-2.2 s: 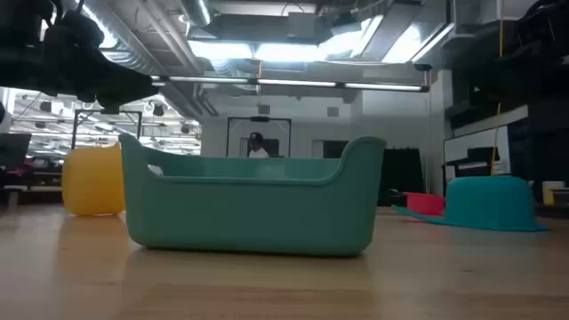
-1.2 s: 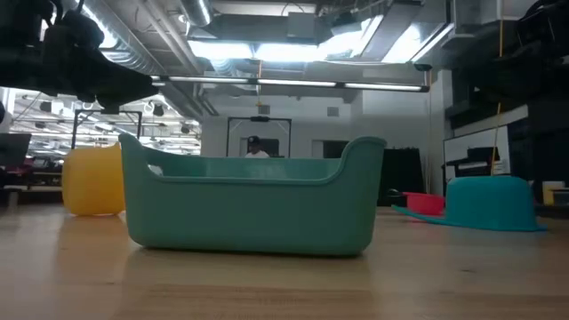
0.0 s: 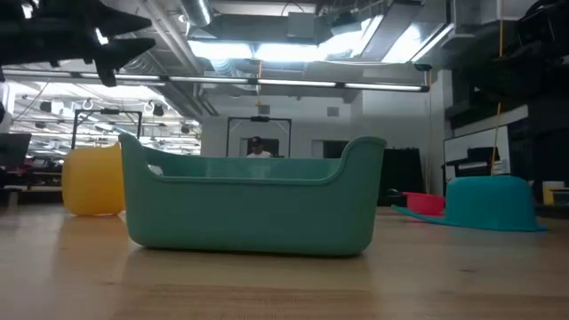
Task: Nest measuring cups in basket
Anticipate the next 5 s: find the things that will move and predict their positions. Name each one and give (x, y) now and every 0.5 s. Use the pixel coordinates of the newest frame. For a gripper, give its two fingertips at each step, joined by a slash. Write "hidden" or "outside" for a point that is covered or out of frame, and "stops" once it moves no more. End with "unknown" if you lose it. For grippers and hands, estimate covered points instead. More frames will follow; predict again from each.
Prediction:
yellow measuring cup: (96, 180) (96, 180) (96, 180) (96, 180) (96, 180) (96, 180) (100, 181) (107, 181) (144, 162) (188, 116) (189, 117)
robot's left gripper: (156, 40)/(153, 23) (185, 54)/(188, 32) (166, 42)/(182, 12) (104, 94)/(146, 76) (113, 173)/(156, 160) (105, 207)/(146, 196) (91, 212)/(121, 206) (110, 208)/(111, 208) (148, 189)/(148, 189) (189, 118)/(189, 118) (176, 120)/(176, 120)

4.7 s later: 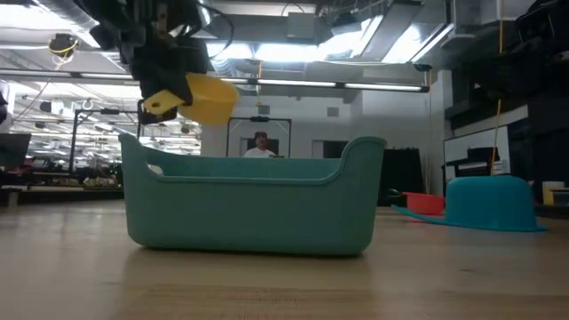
yellow measuring cup: (197, 99) (183, 130) (169, 161) (159, 180) (153, 183) (147, 185) (145, 187) (149, 190) stops
robot's left gripper: (188, 99)/(188, 98) (157, 144)/(157, 143) (154, 171)/(154, 171) (153, 177)/(153, 177) (137, 180)/(137, 179) (135, 193)/(136, 190) (132, 199)/(140, 185) (139, 198)/(148, 182) (136, 199)/(147, 184) (141, 193)/(152, 178) (122, 191)/(134, 178)

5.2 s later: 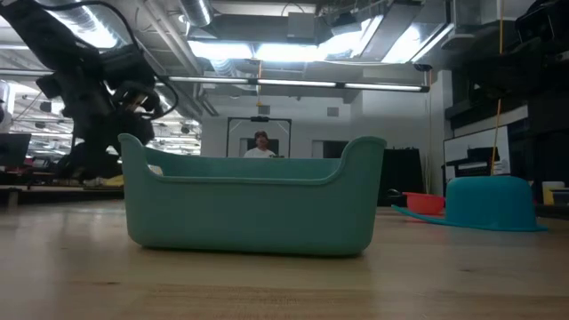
robot's left gripper: (126, 183)/(138, 170) (102, 187)/(116, 175) (117, 141)/(125, 123) (157, 107)/(159, 89) stops
robot's right gripper: (465, 71)/(464, 72) (465, 71)/(464, 72) (466, 44)/(465, 45) (465, 20)/(452, 39) outside/(451, 21) (417, 7)/(407, 39) (390, 53)/(386, 79) (379, 116)/(377, 133) (382, 165)/(382, 175) (393, 201)/(392, 208) (400, 221)/(398, 224)

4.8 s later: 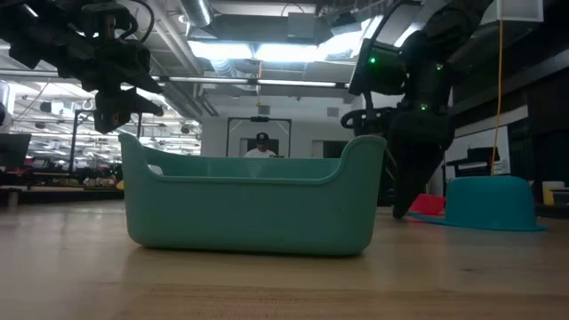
teal measuring cup: (484, 204) (484, 204) (483, 204) (476, 202) (451, 195) (402, 184) (309, 169) hidden hidden hidden hidden
robot's right gripper: (399, 221)/(398, 224) (400, 223)/(399, 224) (400, 224)/(400, 224) (400, 220)/(399, 221) (367, 192)/(367, 196) (332, 160)/(334, 164) (300, 119)/(304, 123) (304, 119)/(307, 123) (303, 116)/(305, 121) (278, 110)/(282, 117) (257, 131)/(260, 139)

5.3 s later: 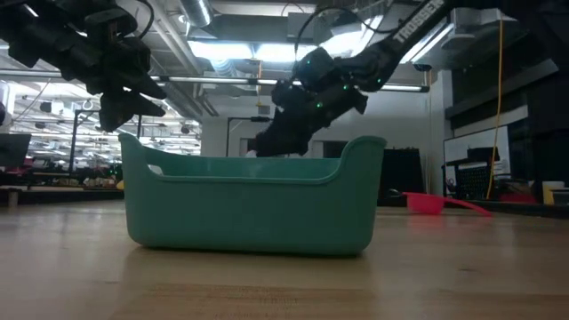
teal measuring cup: hidden hidden hidden hidden hidden hidden (275, 132) (322, 115) (349, 145) (356, 172) (360, 184)
robot's right gripper: (254, 152)/(257, 159) (251, 161)/(256, 168) (243, 159)/(246, 169) (241, 168)/(244, 176) (242, 172)/(244, 175) (242, 171)/(243, 172) (268, 108)/(268, 109) (326, 108)/(327, 108) (336, 148)/(337, 148) (344, 176)/(344, 176) (352, 190)/(352, 190)

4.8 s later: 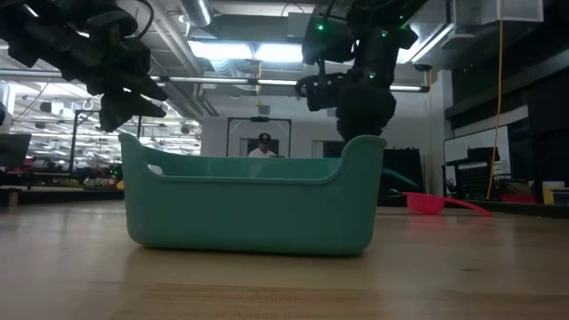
teal measuring cup: (359, 180) (362, 189) stops
robot's left gripper: (164, 114)/(165, 100) (164, 114)/(165, 100) (164, 114)/(165, 100) (164, 114)/(165, 100) (161, 112)/(162, 97) (116, 137)/(124, 121) (108, 160)/(119, 147) (113, 171)/(125, 160) (117, 186)/(130, 176) (129, 197)/(141, 187) (129, 198)/(140, 189)
robot's right gripper: (348, 182)/(348, 182) (352, 192)/(352, 192) (353, 192)/(352, 192) (353, 191)/(352, 193) (344, 121)/(343, 131) (367, 88)/(362, 100) (356, 99)/(351, 111) (349, 93)/(344, 105) stops

